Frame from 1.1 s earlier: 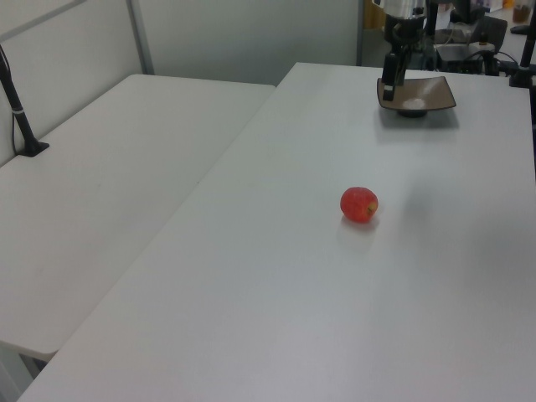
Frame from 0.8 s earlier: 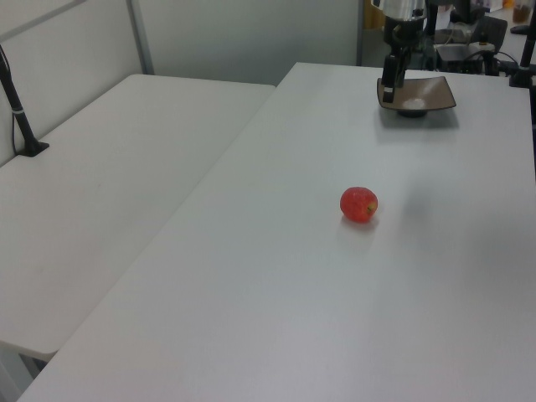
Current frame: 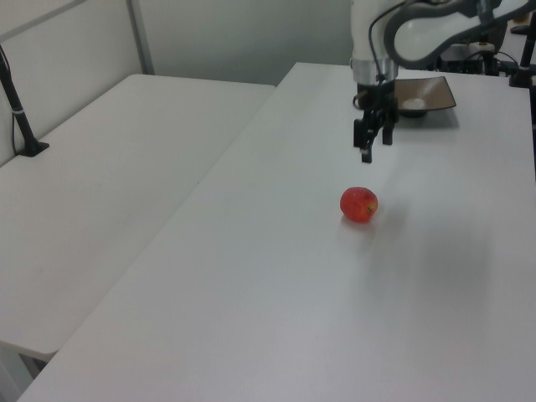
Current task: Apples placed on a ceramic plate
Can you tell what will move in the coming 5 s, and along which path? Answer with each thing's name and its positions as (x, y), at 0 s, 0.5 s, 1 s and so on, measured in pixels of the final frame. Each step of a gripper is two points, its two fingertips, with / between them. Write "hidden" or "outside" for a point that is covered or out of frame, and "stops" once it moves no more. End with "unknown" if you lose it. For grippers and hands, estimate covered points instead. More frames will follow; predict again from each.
red apple: (359, 204) (361, 204) (363, 204) (361, 201) (353, 151) (374, 111) (391, 89) (401, 86) (403, 94) (418, 90) (416, 94)
gripper: (387, 145)/(368, 162) (376, 185)/(350, 202) (372, 196)/(352, 210) (368, 193)/(351, 205) (361, 144)/(342, 154) (384, 103)/(366, 113) (399, 80)/(381, 90) (409, 77)/(391, 87) (415, 85)/(393, 99) (416, 82)/(391, 96) (424, 75)/(400, 90)

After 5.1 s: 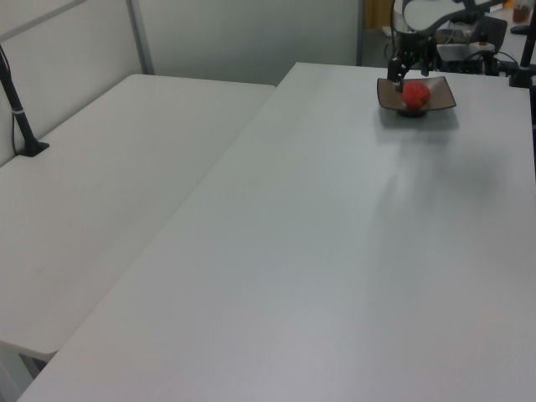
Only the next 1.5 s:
gripper: (424, 75)/(401, 90) (421, 66)/(400, 79) (411, 83)/(394, 98) (403, 102)/(390, 119)

